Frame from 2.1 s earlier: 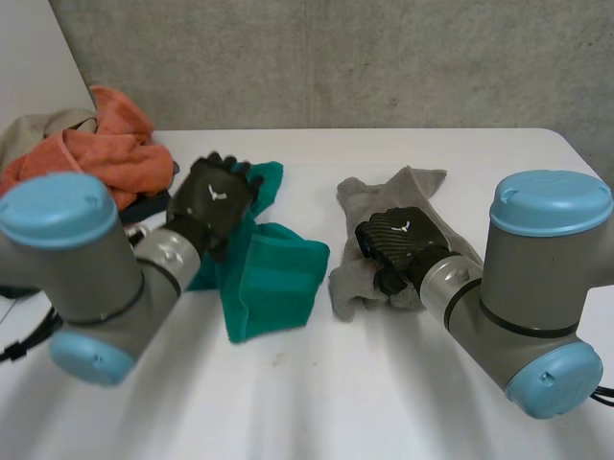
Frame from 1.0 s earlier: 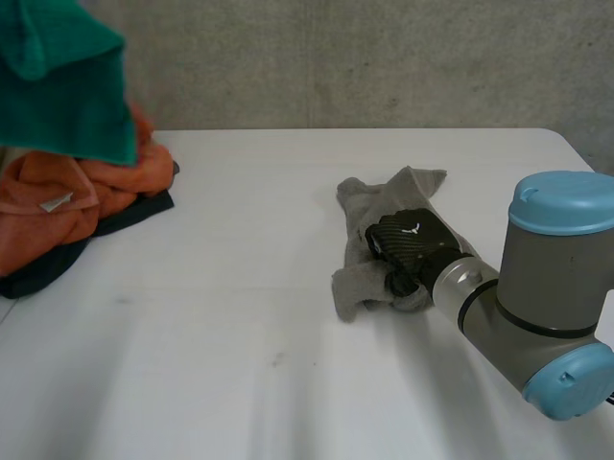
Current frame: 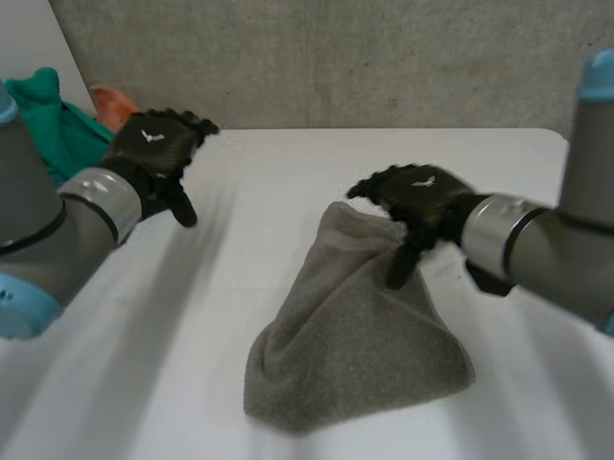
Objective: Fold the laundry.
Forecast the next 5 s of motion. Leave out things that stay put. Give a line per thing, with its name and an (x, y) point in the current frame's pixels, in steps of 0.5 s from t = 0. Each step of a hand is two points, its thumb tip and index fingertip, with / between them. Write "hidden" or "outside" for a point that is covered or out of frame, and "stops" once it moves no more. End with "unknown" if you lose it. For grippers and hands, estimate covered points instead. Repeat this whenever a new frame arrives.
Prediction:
gray towel: (355, 326) (355, 313) (353, 298) (343, 281) (333, 264) (324, 232) (317, 191) (319, 151) (329, 191) (321, 195) (313, 200)
left black robot hand: (189, 221)/(215, 129) (247, 274)/(268, 209) (288, 318)/(306, 273) (262, 329)/(284, 270) (237, 340)/(262, 267) (211, 243)/(230, 193) (191, 126)/(204, 104) (201, 89)/(215, 71) (217, 214)/(229, 193) (196, 204)/(206, 183) (176, 193)/(183, 174)
right black robot hand: (394, 282)/(349, 195) (405, 262)/(373, 211) (415, 247)/(393, 224) (423, 252)/(403, 228) (430, 256)/(413, 232) (455, 226)/(435, 202) (476, 170)/(456, 146) (462, 97)/(451, 76) (435, 218)/(422, 198) (449, 218)/(435, 198) (463, 218)/(447, 197)

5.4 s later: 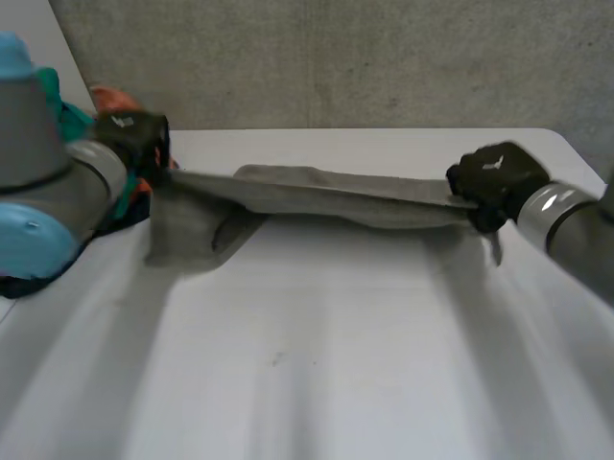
gray towel: (307, 203) (331, 144) (317, 132) (309, 192) (307, 223) (307, 224) (307, 224) (307, 225) (323, 246) (343, 272) (355, 151)
left black robot hand: (159, 184)/(165, 167) (157, 80)/(166, 61) (158, 118)/(168, 96) (165, 220)/(178, 185) (136, 278)/(154, 237) (138, 274)/(154, 242) (132, 265)/(153, 222) (123, 279)/(147, 237) (124, 273)/(147, 238) (127, 261)/(148, 233) outside
right black robot hand: (474, 218)/(458, 196) (495, 91)/(482, 66) (480, 113)/(468, 89) (468, 206)/(456, 188) (460, 251)/(448, 236) (458, 255)/(446, 241) (460, 251)/(448, 236) (457, 256)/(444, 242) (470, 260)/(454, 245) (488, 264)/(468, 248) (539, 77)/(529, 60)

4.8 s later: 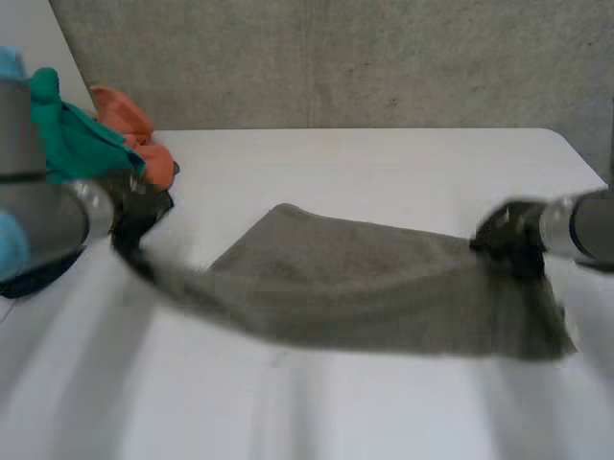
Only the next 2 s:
gray towel: (355, 287) (326, 57) (312, 205) (317, 213) (319, 216)
left black robot hand: (129, 254)/(149, 230) (91, 4)/(104, 0) (135, 204)/(144, 187) (135, 222)/(145, 202) (135, 225)/(145, 205)
right black robot hand: (499, 265)/(477, 249) (520, 34)/(513, 13) (458, 252)/(448, 236) (475, 264)/(462, 238) (474, 284)/(458, 253)

